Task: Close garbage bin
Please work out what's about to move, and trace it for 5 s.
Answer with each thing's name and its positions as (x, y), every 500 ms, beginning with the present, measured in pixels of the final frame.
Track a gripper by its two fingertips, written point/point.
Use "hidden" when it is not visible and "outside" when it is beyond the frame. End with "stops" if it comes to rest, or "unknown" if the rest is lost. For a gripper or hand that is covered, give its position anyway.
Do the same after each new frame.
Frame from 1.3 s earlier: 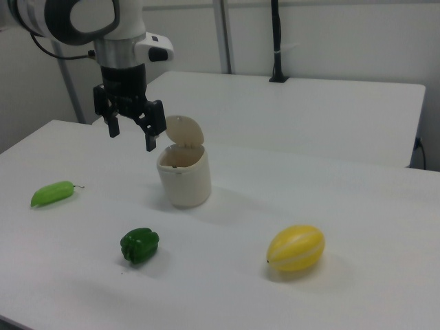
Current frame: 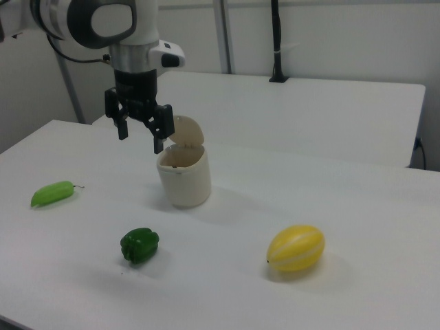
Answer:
cream garbage bin lid: (184, 131) (184, 131) (184, 131) (184, 131) (184, 131) (184, 131) (184, 131) (184, 136) (183, 143) (182, 150) (182, 155)
black robot gripper: (123, 138)/(158, 152) (137, 142)/(150, 147) (152, 132)/(156, 133) (168, 113)/(172, 115) (184, 95)/(187, 96) (185, 96)/(188, 97) (180, 103)/(183, 104) (177, 117)/(179, 119) (173, 134)/(176, 136) (170, 151)/(173, 153) (172, 163)/(175, 163)

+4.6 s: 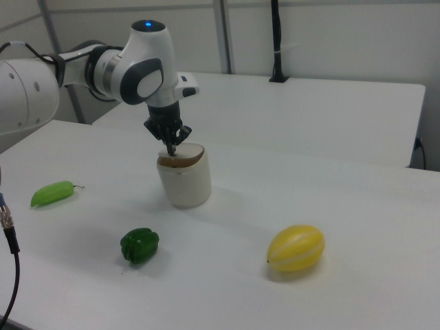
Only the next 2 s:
black robot gripper: (170, 153)/(173, 155) (172, 164)/(176, 165) (172, 158)/(175, 159) (155, 149)/(172, 154) (137, 139)/(169, 150)

